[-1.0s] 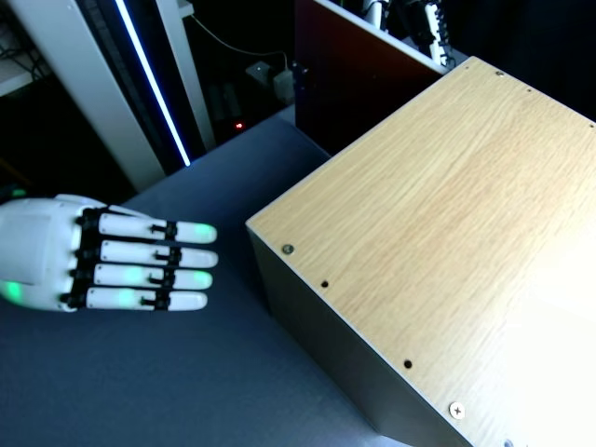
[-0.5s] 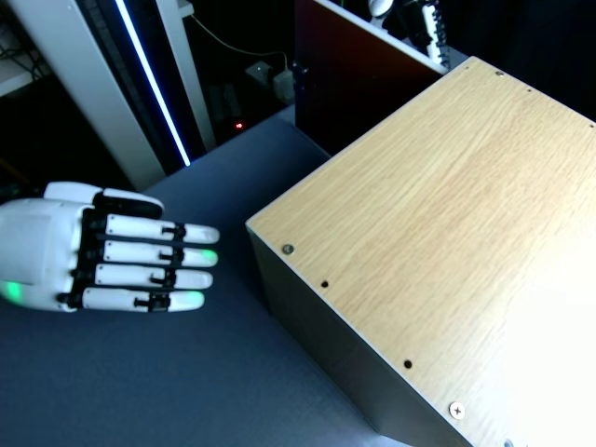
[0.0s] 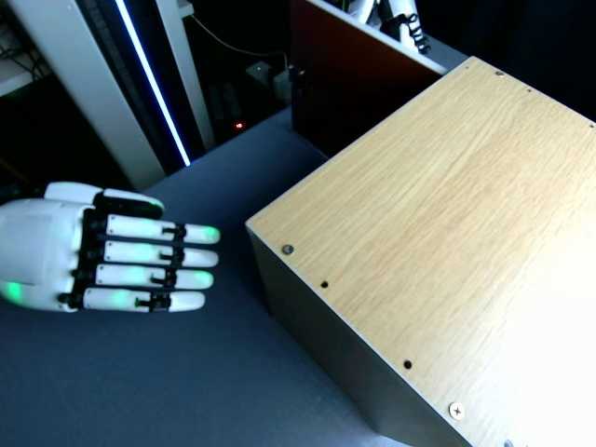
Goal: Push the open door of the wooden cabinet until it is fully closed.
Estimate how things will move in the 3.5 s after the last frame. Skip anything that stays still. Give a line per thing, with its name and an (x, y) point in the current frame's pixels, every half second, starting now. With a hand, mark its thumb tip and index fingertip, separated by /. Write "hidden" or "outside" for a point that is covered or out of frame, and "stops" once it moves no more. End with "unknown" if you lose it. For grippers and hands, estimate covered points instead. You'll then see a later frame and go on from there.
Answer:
red-brown cabinet door: (357, 102) (329, 129) (321, 148) (325, 171) hidden hidden hidden hidden
left robot hand: (164, 209)/(220, 235) (163, 208)/(219, 235) (164, 208)/(219, 235) (163, 206)/(218, 235) (163, 209)/(218, 236) (162, 210)/(218, 235) (159, 203)/(215, 227) (151, 197)/(202, 212)
right robot hand: (353, 26)/(410, 60) (335, 42)/(386, 80) (321, 54)/(367, 94) (314, 64)/(351, 112) (319, 70)/(358, 125) (323, 67)/(363, 121) (340, 27)/(380, 87) (402, 0)/(444, 75)

